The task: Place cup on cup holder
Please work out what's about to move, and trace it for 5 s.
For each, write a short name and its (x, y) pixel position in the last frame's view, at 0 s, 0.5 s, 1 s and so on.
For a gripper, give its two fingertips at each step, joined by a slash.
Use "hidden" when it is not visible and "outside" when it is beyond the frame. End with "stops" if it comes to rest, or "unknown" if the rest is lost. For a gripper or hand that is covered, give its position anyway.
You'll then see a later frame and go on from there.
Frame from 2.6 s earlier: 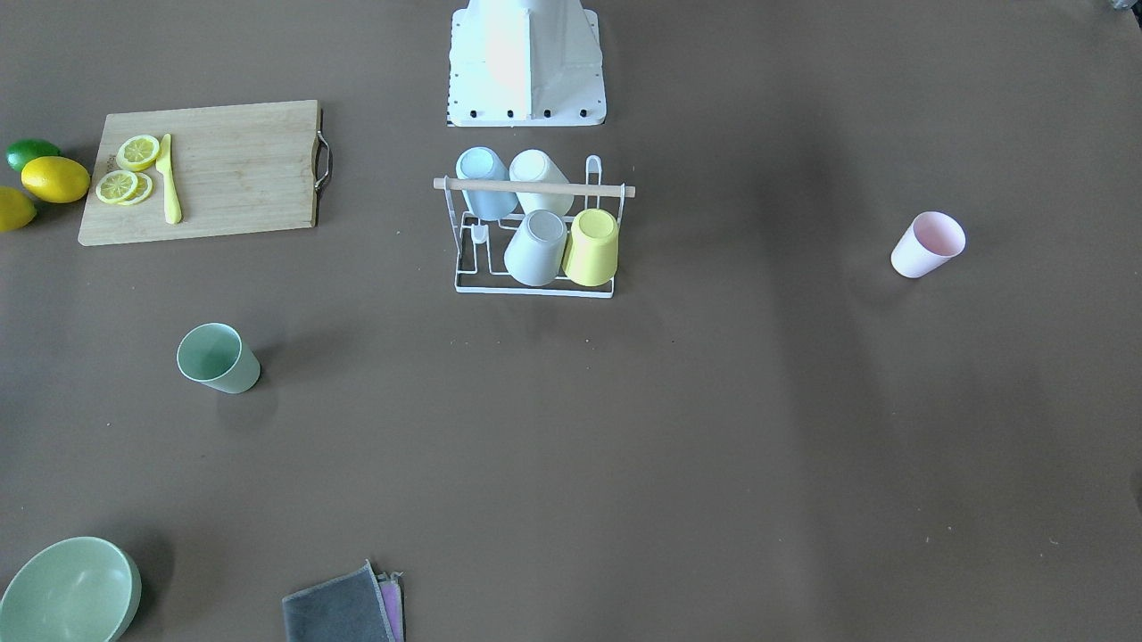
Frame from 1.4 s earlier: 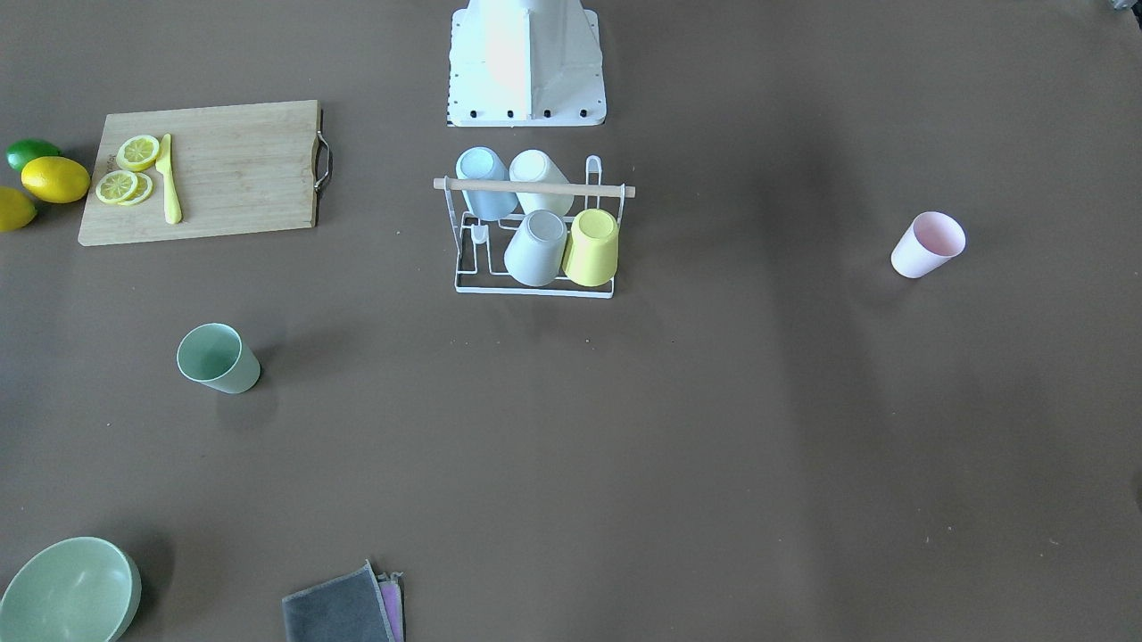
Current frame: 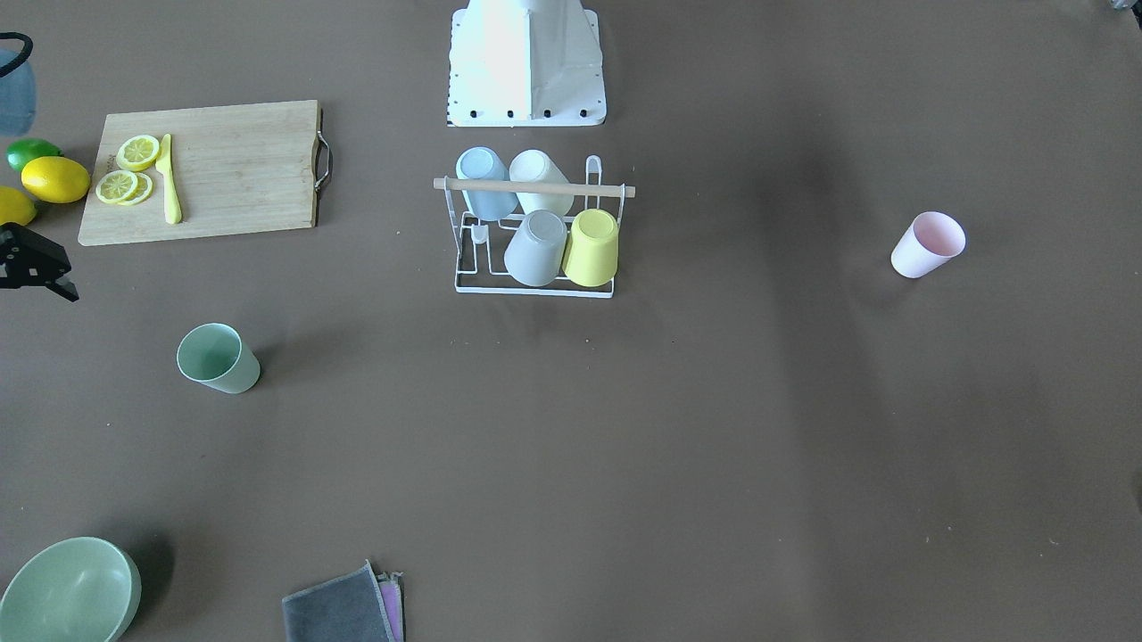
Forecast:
robot's left gripper: outside outside outside outside outside outside outside outside/(1102, 264) (1061, 290)/(984, 287) (1023, 299)/(949, 294) (992, 298)/(925, 289)
robot's right gripper: (72, 296)/outside (170, 297)/(95, 345) (219, 309)/(147, 356) (271, 337)/(203, 382) (291, 348)/(226, 394) (301, 349)/(240, 398) (301, 337)/(247, 390) (289, 323)/(243, 377) (283, 321)/(242, 376) (274, 332)/(242, 392) (263, 332)/(234, 392)

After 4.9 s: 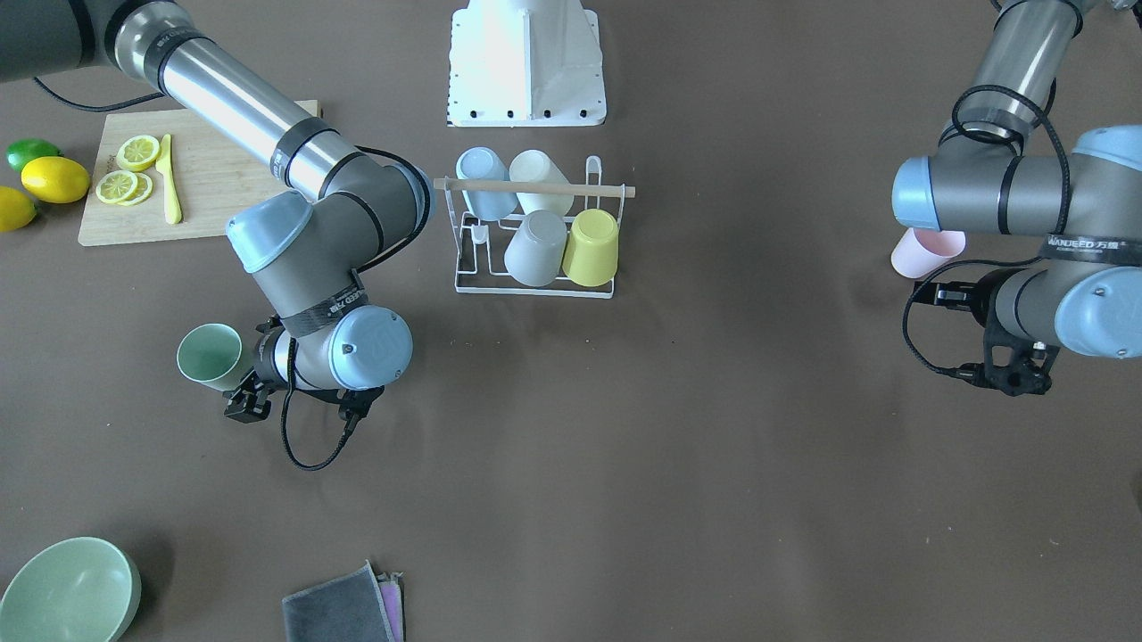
green cup: (218, 358) (215, 356) (212, 353) (207, 352) (202, 352) (195, 347) (188, 341) (162, 351) (136, 357) (110, 353) (90, 347)
robot's left gripper: (994, 298)/(926, 290) (986, 298)/(922, 288) (971, 292)/(910, 284) (948, 283)/(889, 276) (938, 271)/(880, 263) (937, 263)/(881, 254) (935, 260)/(879, 250) (936, 257)/(880, 248) (934, 256)/(880, 247) (930, 248)/(890, 243) (951, 246)/(908, 240)
robot's right gripper: (264, 333)/(235, 393) (257, 327)/(229, 387) (247, 328)/(220, 387) (239, 327)/(212, 386) (233, 327)/(205, 385) (223, 325)/(196, 383) (216, 325)/(190, 381) (197, 338)/(179, 383) (168, 352)/(144, 399) (137, 351)/(104, 400) (144, 335)/(111, 384)

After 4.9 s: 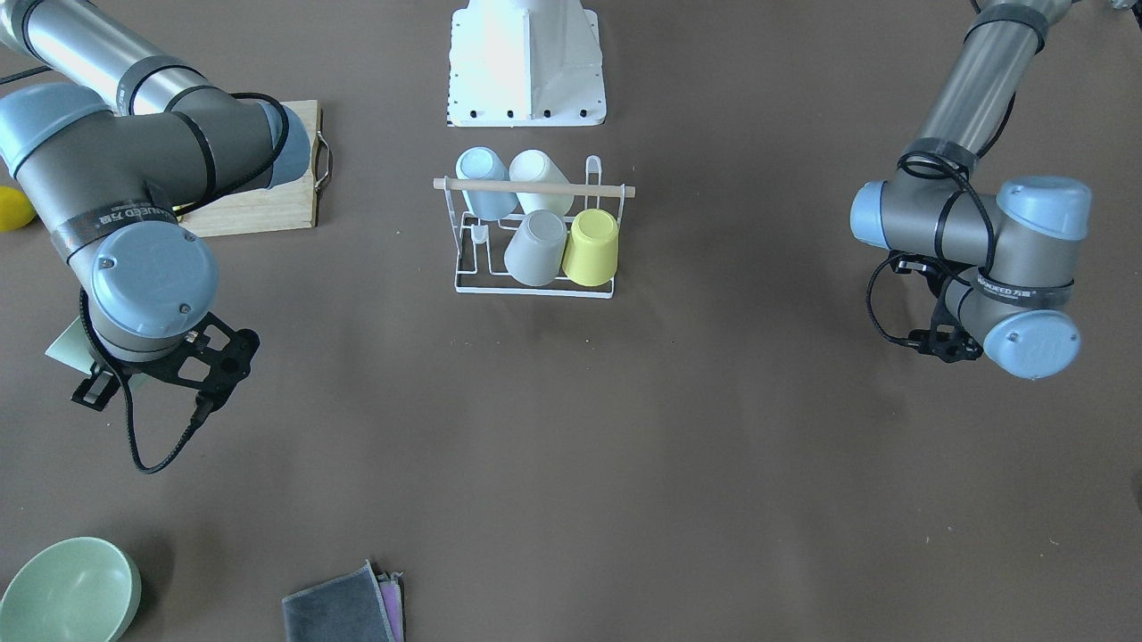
green cup: (87, 350) (93, 335) (90, 326) (119, 303) (149, 279) (198, 248) (241, 226) (256, 231) (314, 224) (426, 205) (448, 212)
pink cup: hidden hidden (961, 256) (955, 329) (948, 403) (850, 374) (756, 326) (704, 255) (645, 177) (593, 108) (597, 113)
robot's left gripper: (946, 244)/(904, 239) (965, 253)/(921, 243) (977, 285)/(930, 267) (1004, 383)/(955, 355) (974, 441)/(923, 408) (834, 432)/(787, 398) (752, 365)/(712, 325) (679, 277)/(649, 230) (599, 168)/(574, 117) (586, 128)/(559, 82) (599, 123)/(572, 79)
robot's right gripper: (140, 337)/(107, 386) (149, 323)/(120, 372) (125, 306)/(99, 359) (139, 290)/(110, 339) (197, 273)/(176, 322) (238, 233)/(216, 281) (288, 217)/(260, 265) (316, 228)/(282, 280) (394, 198)/(361, 252) (471, 201)/(439, 253) (491, 242)/(456, 289)

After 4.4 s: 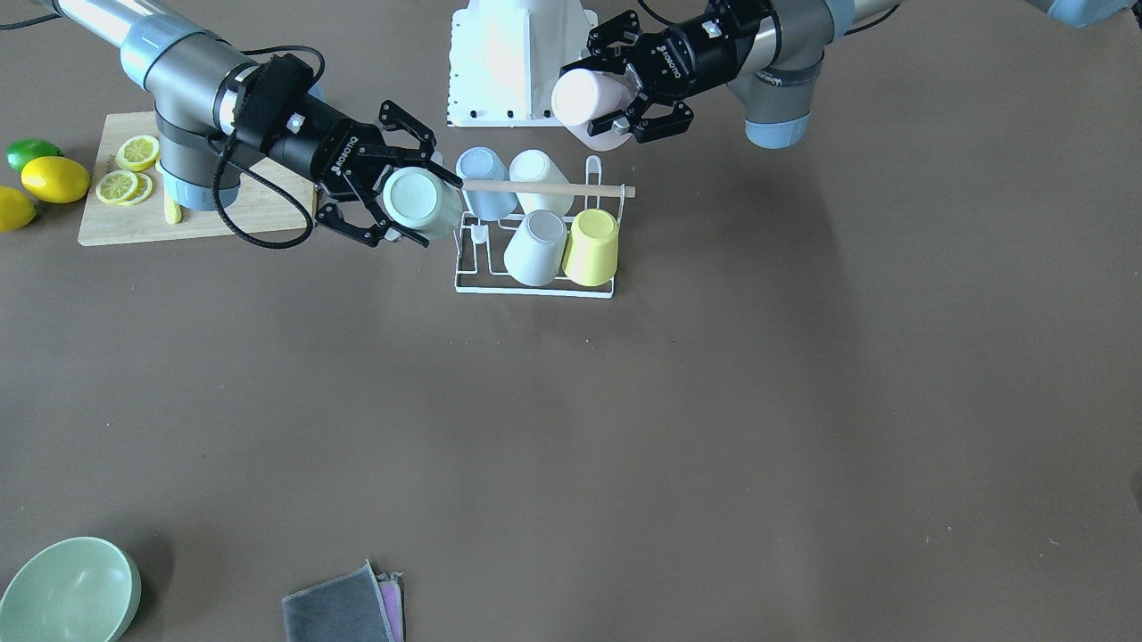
green cup: (421, 203) (443, 210) (464, 218) (482, 221) (480, 231) (477, 246) stops
pink cup: (592, 107) (596, 112) (599, 116) (600, 121) (596, 130) (591, 140) (591, 146) (591, 154) (591, 169) (591, 180) (591, 180)
robot's left gripper: (582, 134)/(556, 86) (598, 124)/(571, 79) (599, 135)/(572, 92) (592, 143)/(567, 101) (586, 155)/(561, 113) (581, 163)/(556, 122) (582, 168)/(558, 128) (583, 175)/(559, 136) (596, 180)/(566, 129) (611, 165)/(576, 108) (653, 210)/(615, 155)
robot's right gripper: (462, 191)/(431, 244) (486, 239)/(451, 287) (509, 229)/(476, 275) (521, 214)/(492, 259) (524, 208)/(496, 253) (524, 199)/(489, 255) (525, 195)/(487, 256) (523, 198)/(484, 260) (528, 195)/(484, 258) (510, 184)/(461, 245) (443, 208)/(386, 260)

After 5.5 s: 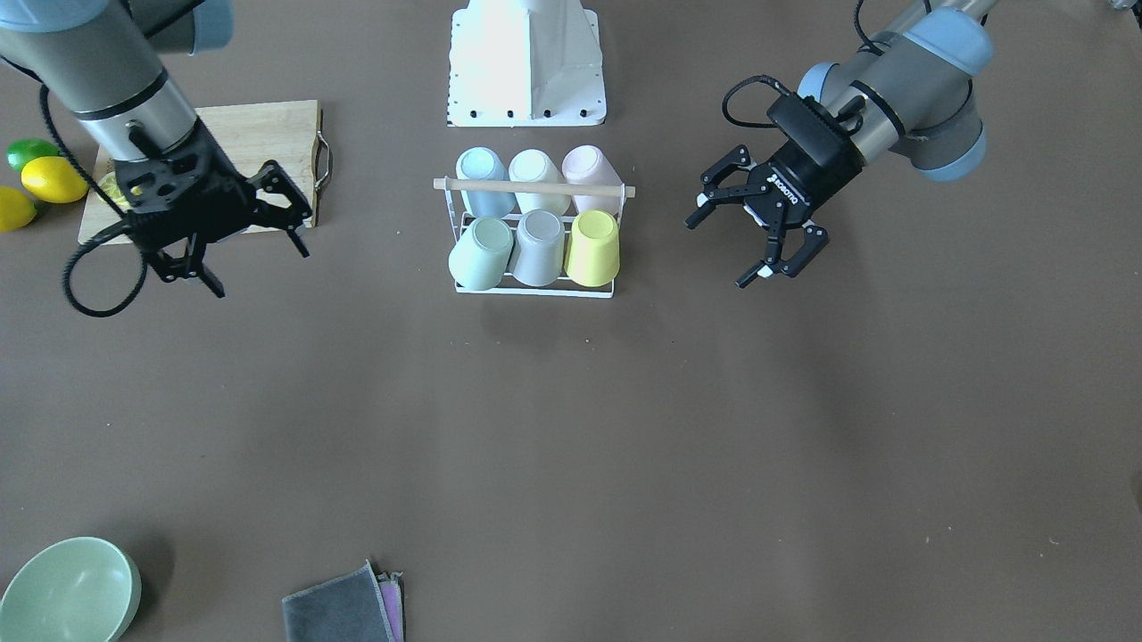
robot's left gripper: (730, 287)/(684, 232) (835, 339)/(774, 292) (953, 338)/(881, 312) (1097, 281)/(1022, 282) outside/(1130, 204) outside outside outside outside stops
robot's right gripper: (311, 254)/(236, 291) (109, 288)/(24, 303) outside outside outside outside outside stops

